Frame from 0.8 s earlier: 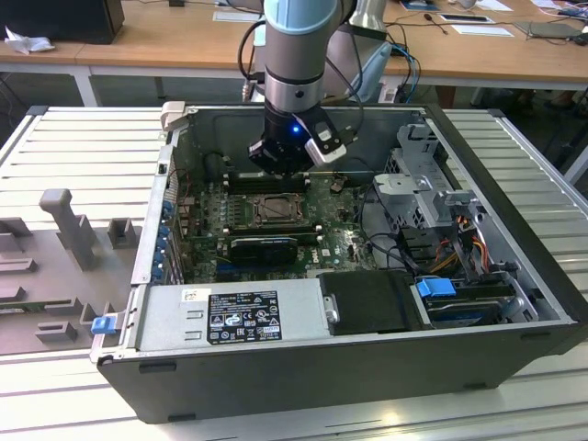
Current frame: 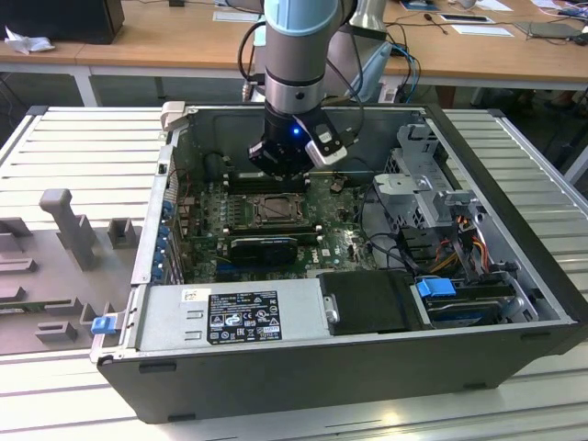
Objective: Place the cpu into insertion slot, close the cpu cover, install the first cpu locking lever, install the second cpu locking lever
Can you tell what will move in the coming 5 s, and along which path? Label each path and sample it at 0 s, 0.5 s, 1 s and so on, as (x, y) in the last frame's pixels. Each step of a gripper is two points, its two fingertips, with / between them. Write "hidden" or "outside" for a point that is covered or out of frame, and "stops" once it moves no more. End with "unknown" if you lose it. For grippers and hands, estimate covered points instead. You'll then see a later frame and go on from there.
gripper: (286, 190)/(285, 190) (286, 185)/(286, 186) (287, 179)/(286, 179) (287, 181)/(286, 182) (287, 184)/(287, 184) (288, 178)/(287, 178) (288, 178)/(287, 178) (288, 181)/(288, 181) (288, 187)/(287, 187) (288, 194)/(288, 194) (287, 199)/(287, 199)

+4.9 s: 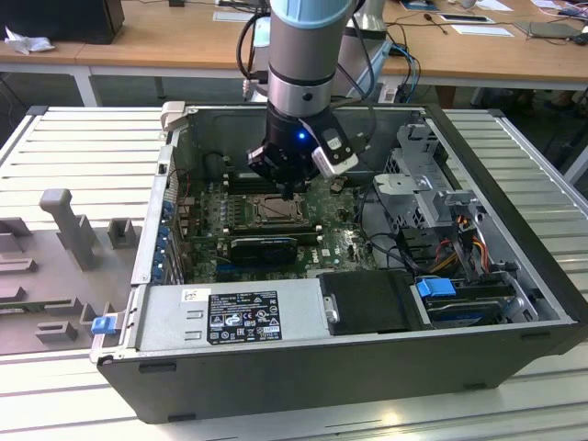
gripper: (287, 198)/(287, 198) (288, 204)/(287, 204) (287, 210)/(286, 210) (279, 213)/(278, 213) (267, 221)/(267, 222) (265, 223)/(265, 223) (258, 222)/(257, 222) stops

